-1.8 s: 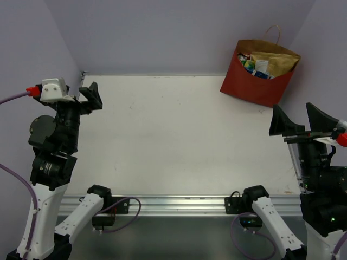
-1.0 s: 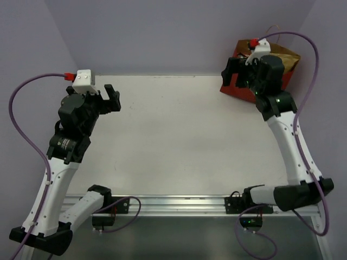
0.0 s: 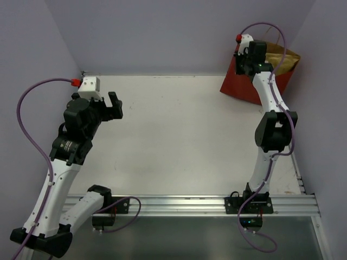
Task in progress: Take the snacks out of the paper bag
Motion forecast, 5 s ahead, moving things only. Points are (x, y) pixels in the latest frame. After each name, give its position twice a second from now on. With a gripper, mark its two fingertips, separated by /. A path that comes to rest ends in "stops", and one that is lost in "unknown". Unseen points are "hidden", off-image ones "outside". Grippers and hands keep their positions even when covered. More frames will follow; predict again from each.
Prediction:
red paper bag: (259, 73) (229, 91) (202, 104) (196, 107) (196, 107) (200, 111) (210, 122) (215, 129) stops
small silver snack packet: hidden hidden (207, 114) (207, 114) (207, 114) (208, 118) (211, 132) (216, 143) (219, 147) stops
small blue snack bar: hidden hidden (213, 115) (213, 115) (213, 115) (214, 120) (217, 137) (225, 148) (229, 151) (228, 150) (227, 148)
navy and white snack bag: hidden hidden (194, 119) (194, 119) (194, 118) (197, 124) (206, 139) (216, 149) (220, 152) stops
blue Doritos bag: hidden hidden (180, 114) (180, 114) (180, 114) (183, 118) (191, 128) (196, 137) (197, 140) (199, 143) (199, 143)
green and yellow candy bag: hidden hidden (179, 105) (179, 105) (179, 105) (184, 107) (195, 114) (201, 124) hidden (197, 123) (197, 122)
red Doritos bag: hidden hidden (182, 94) (182, 94) (182, 94) (189, 96) (208, 104) (215, 112) (215, 115) (211, 112) (210, 110)
large tan chip bag: (273, 65) (242, 83) (213, 98) (207, 101) (207, 101) (210, 106) (219, 120) (223, 130) stops
robot's left gripper: (99, 102)/(121, 102) (96, 102)/(119, 102) (97, 100)/(120, 99) (103, 100)/(125, 101) (108, 103)/(130, 105) (118, 99)/(138, 102) (163, 92)/(181, 97) (190, 96)/(209, 103) (195, 125)/(211, 131) (208, 130)/(220, 142) (214, 135)/(221, 149)
robot's right gripper: (236, 66)/(236, 66) (197, 90)/(197, 90) (166, 91)/(181, 83) (217, 71)/(230, 63) (203, 83)/(210, 77) (209, 87)/(209, 87) (234, 105)/(234, 105) (240, 107)/(240, 107) (241, 106)/(241, 106) (236, 106)/(236, 106) (233, 106)/(233, 106)

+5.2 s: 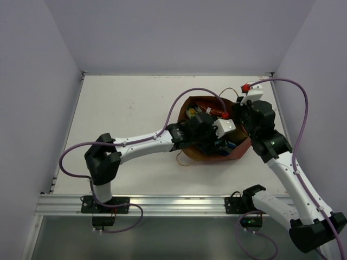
small silver snack packet: (220, 145) (218, 144) (216, 142) (215, 141) (216, 141) (213, 137) (185, 128) (141, 119) stops
small blue snack bar: (227, 147) (226, 146) (224, 145) (224, 145) (225, 144) (224, 144) (222, 144) stops
navy and white snack bag: (222, 149) (222, 149) (222, 148) (222, 148) (222, 147) (220, 147) (218, 147) stops
blue Doritos bag: (199, 142) (198, 141) (197, 140) (197, 140) (198, 139) (197, 139) (195, 139) stops
robot's left gripper: (214, 131)/(221, 147) (213, 128)/(220, 144) (209, 124)/(218, 141) (208, 121)/(218, 139) (206, 124)/(216, 141) (210, 131)/(210, 131) (180, 97)/(181, 97) (135, 114)/(143, 114) (176, 100)/(188, 113) (206, 134)/(208, 147) (215, 133)/(215, 146)
robot's right gripper: (233, 106)/(233, 106) (232, 106)/(232, 106) (230, 107)/(230, 107) (230, 107)/(230, 107) (232, 107)/(232, 107) (230, 109)/(230, 109) (229, 109)/(229, 109) (229, 109)/(229, 109) (224, 109)/(224, 109) (222, 112)/(222, 112) (221, 113)/(221, 113)

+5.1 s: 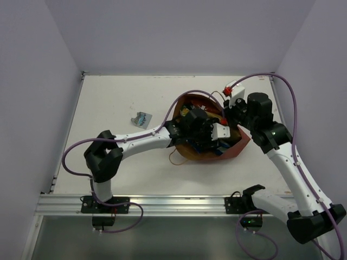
small silver snack packet: (142, 120) (142, 120) (142, 120) (142, 120) hidden hidden (133, 115) stops
small blue snack bar: (220, 144) (219, 141) (204, 123) (154, 98) (126, 121) (123, 131) stops
navy and white snack bag: (217, 147) (217, 147) (216, 147) (217, 146) (217, 147) (218, 149) (219, 150) hidden hidden (208, 119) hidden
robot's left gripper: (216, 132)/(217, 145) (219, 139)/(219, 139) (205, 122)/(205, 122) (145, 96)/(145, 96) (117, 123)/(126, 122) (176, 110)/(188, 125) (212, 136)/(213, 152) (217, 142)/(216, 156) (211, 139)/(211, 139) (171, 97)/(171, 97) (110, 98)/(110, 98)

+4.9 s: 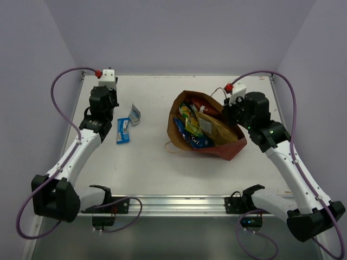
blue Doritos bag: (192, 135) (192, 135) (194, 136) (196, 137) (196, 137) (189, 126) (142, 62) (157, 74) (168, 113) stops
green and yellow candy bag: (190, 120) (190, 120) (191, 121) (191, 122) (192, 122) (194, 118) (188, 121) (188, 126) (192, 128) stops
large tan chip bag: (215, 128) (215, 128) (215, 129) (216, 130) (217, 131) (218, 131) (210, 131) (211, 134) (214, 136) stops
orange snack packet: hidden hidden hidden hidden hidden hidden (178, 123) (181, 129) (185, 132) (187, 133) (189, 135)
robot's left gripper: (111, 91)/(111, 91) (110, 112)/(128, 110) (170, 116)/(186, 117) (176, 132)/(186, 131) (180, 137)/(186, 136) (189, 118)/(189, 118) (137, 55)/(137, 55) (160, 55)/(160, 55) (142, 108)/(158, 106) (171, 97)/(188, 99) (187, 131)/(202, 135)
robot's right gripper: (224, 112)/(224, 112) (224, 113)/(224, 113) (224, 113)/(224, 113) (225, 114)/(225, 114) (224, 115)/(224, 115) (226, 117)/(226, 117) (229, 117)/(229, 117) (231, 108)/(231, 108) stops

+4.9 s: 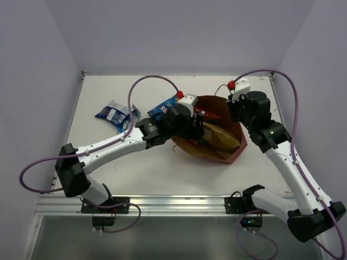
small silver snack packet: (134, 115) (134, 115) hidden (134, 115) (135, 107) hidden (134, 106) stops
green and yellow candy bag: (194, 129) (197, 125) (182, 74) (139, 87) (133, 134) stops
red Doritos bag: (205, 114) (209, 114) (212, 114) (212, 115) (212, 115) (208, 117) (203, 121) (203, 121) (202, 120) (138, 51) (160, 68)
large tan chip bag: (216, 136) (218, 135) (217, 135) (217, 135) (217, 135) (214, 140) (211, 144) stops
orange snack packet: (189, 135) (191, 133) (192, 127) (192, 127) (193, 126) (190, 129) (189, 134) (189, 135) (190, 135) (190, 131) (190, 131)
robot's left gripper: (189, 128)/(203, 132) (192, 133)/(192, 133) (179, 82)/(179, 82) (140, 88)/(140, 88) (134, 126)/(150, 124) (176, 95)/(191, 106) (199, 108)/(204, 128) (206, 116)/(207, 134) (204, 123)/(204, 123) (124, 50)/(124, 50) (146, 57)/(146, 57)
robot's right gripper: (231, 106)/(231, 106) (231, 108)/(231, 108) (236, 109)/(236, 109) (237, 109)/(237, 109) (235, 110)/(235, 110) (233, 110)/(233, 110) (227, 111)/(227, 111) (224, 112)/(224, 112) (225, 112)/(225, 112) (231, 110)/(231, 110) (230, 108)/(230, 108)

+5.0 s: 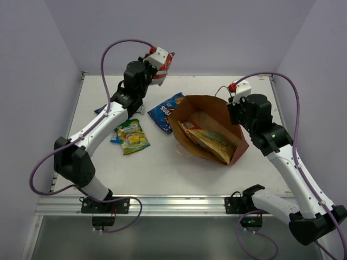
red paper bag: (209, 129) (208, 132) (209, 133) (208, 132) (208, 131) (211, 130) (209, 130) (210, 127) (212, 124) (212, 123) (214, 134)
small silver snack packet: (134, 106) (125, 107) stops
red Doritos bag: (162, 69) (150, 107) (147, 114) stops
large tan chip bag: (210, 144) (211, 145) (211, 146) (210, 144) (208, 139) (169, 50) (110, 52) (105, 66) (107, 80) (108, 92) (108, 92)
orange snack packet: (190, 131) (190, 132) (191, 133) hidden hidden (191, 128) (191, 128) (193, 127) (194, 124) (195, 123) (206, 131)
robot's left gripper: (147, 60)/(147, 60) (151, 94)/(167, 107) (199, 110)/(204, 135) (212, 135)/(209, 153) (210, 137)/(210, 137) (149, 44)/(149, 44) (105, 46)/(105, 46) (108, 66)/(127, 73) (167, 74)/(186, 93) (207, 125)/(209, 146) (208, 103)/(212, 131)
robot's right gripper: (230, 108)/(230, 108) (230, 111)/(230, 111) (228, 113)/(228, 113) (226, 114)/(226, 114) (228, 116)/(228, 116) (233, 115)/(233, 115) (233, 116)/(233, 116) (237, 115)/(237, 115) (234, 102)/(234, 102) (229, 114)/(229, 114) (233, 114)/(233, 114)

